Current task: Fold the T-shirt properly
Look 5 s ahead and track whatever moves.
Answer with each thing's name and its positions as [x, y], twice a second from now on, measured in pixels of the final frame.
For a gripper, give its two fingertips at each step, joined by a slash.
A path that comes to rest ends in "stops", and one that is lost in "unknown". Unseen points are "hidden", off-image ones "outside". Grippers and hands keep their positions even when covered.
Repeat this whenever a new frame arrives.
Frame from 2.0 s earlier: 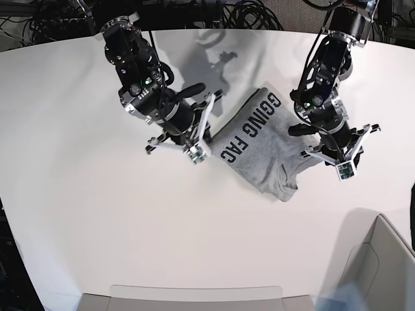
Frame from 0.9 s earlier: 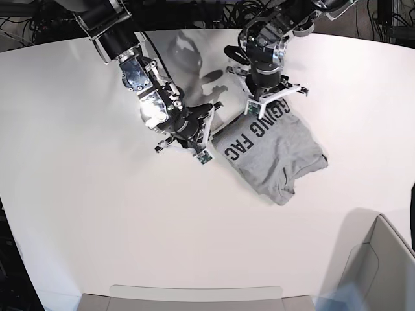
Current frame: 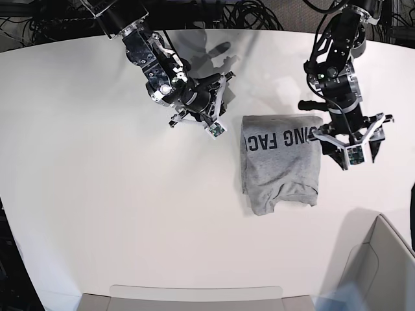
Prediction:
robot's left gripper: [355, 156]/[331, 159] [376, 160]/[352, 166] [396, 161]/[372, 170] [391, 143]/[368, 152] [391, 115]/[369, 124] [385, 107]/[364, 117] [385, 105]/[363, 115] [375, 123]/[355, 137] [364, 141]/[347, 157] [367, 153]/[353, 166] [364, 154]/[350, 166]
robot's right gripper: [216, 114]/[215, 114] [211, 113]/[211, 113] [212, 109]/[212, 109] [213, 134]/[213, 134] [223, 163]/[208, 175] [235, 176]/[218, 189] [239, 179]/[222, 192] [214, 203]/[205, 200] [200, 196]/[191, 195] [211, 196]/[195, 207] [212, 196]/[196, 206]

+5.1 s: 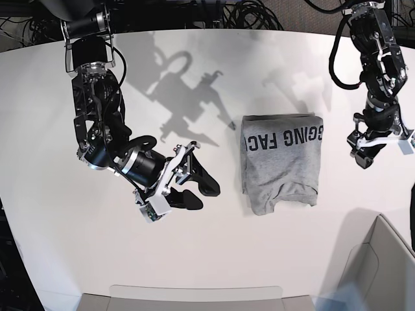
robot's left gripper: [364, 154]/[350, 166] [361, 150]/[345, 164] [361, 150]/[345, 163] [362, 150]/[344, 164] [355, 153]/[354, 154] [367, 145]/[354, 158] [364, 139]/[351, 153] [367, 150]/[354, 164] [366, 148]/[354, 162] [365, 147]/[353, 161] [365, 144]/[352, 158]
robot's right gripper: [212, 196]/[196, 206] [212, 195]/[196, 206] [203, 196]/[199, 198] [212, 183]/[201, 192] [213, 182]/[201, 192] [213, 182]/[200, 192] [213, 182]/[200, 192] [213, 182]/[200, 192] [213, 182]/[200, 192] [235, 175]/[217, 194] [229, 182]/[223, 188]

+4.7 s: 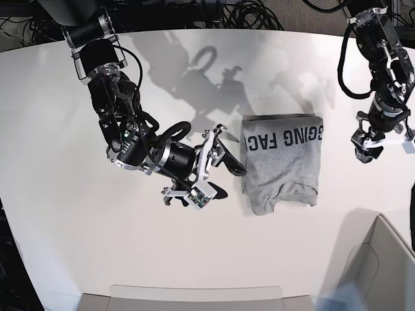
robot's left gripper: [365, 145]/[352, 159] [365, 144]/[352, 158] [365, 144]/[353, 158] [359, 151]/[359, 151] [366, 142]/[351, 159] [357, 141]/[341, 157] [353, 144]/[336, 158] [363, 138]/[348, 154] [359, 146]/[344, 162] [361, 142]/[345, 157] [360, 142]/[344, 157]
robot's right gripper: [237, 178]/[219, 196] [227, 177]/[227, 177] [207, 185]/[204, 187] [208, 184]/[205, 186] [207, 182]/[204, 184] [208, 182]/[204, 184] [209, 182]/[203, 184] [211, 181]/[202, 185] [211, 182]/[201, 185] [206, 194]/[201, 194] [209, 186]/[197, 189]

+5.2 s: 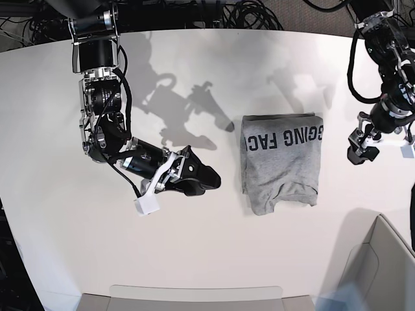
robot's left gripper: [360, 142]/[344, 157] [360, 142]/[344, 157] [367, 155]/[350, 166] [328, 156]/[305, 152] [348, 164]/[324, 164] [349, 163]/[325, 162] [349, 162]/[325, 162] [349, 162]/[325, 162] [338, 158]/[338, 158] [366, 150]/[337, 158] [361, 146]/[332, 153]
robot's right gripper: [211, 188]/[198, 192] [211, 191]/[195, 197] [239, 171]/[221, 188] [242, 149]/[228, 170] [237, 155]/[221, 176] [234, 162]/[230, 168] [241, 155]/[228, 172] [243, 152]/[227, 173] stops

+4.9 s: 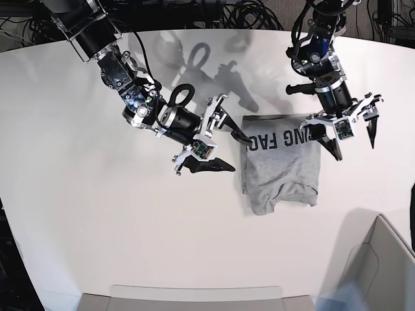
robot's left gripper: [361, 146]/[332, 153] [346, 147]/[346, 147] [346, 151]/[346, 151] [349, 155]/[349, 156] [358, 144]/[323, 156] [349, 143]/[316, 150] [343, 145]/[326, 149] [346, 145]/[346, 145] [361, 93]/[360, 94] [362, 28]/[362, 28] outside
robot's right gripper: [243, 152]/[227, 173] [245, 158]/[239, 166] [251, 161]/[245, 168] [252, 161]/[245, 169] [252, 161]/[245, 169] [257, 162]/[242, 181] [251, 169]/[244, 178] [195, 176]/[195, 176] [152, 102]/[152, 102] [129, 34]/[129, 34] outside

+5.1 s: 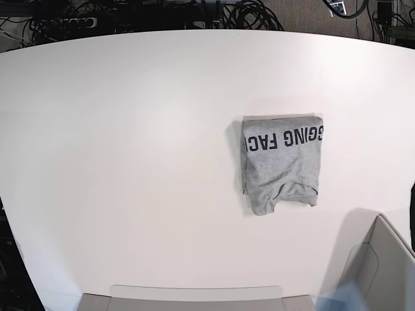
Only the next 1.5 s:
robot's right gripper: outside outside outside [100, 7]/[100, 7]

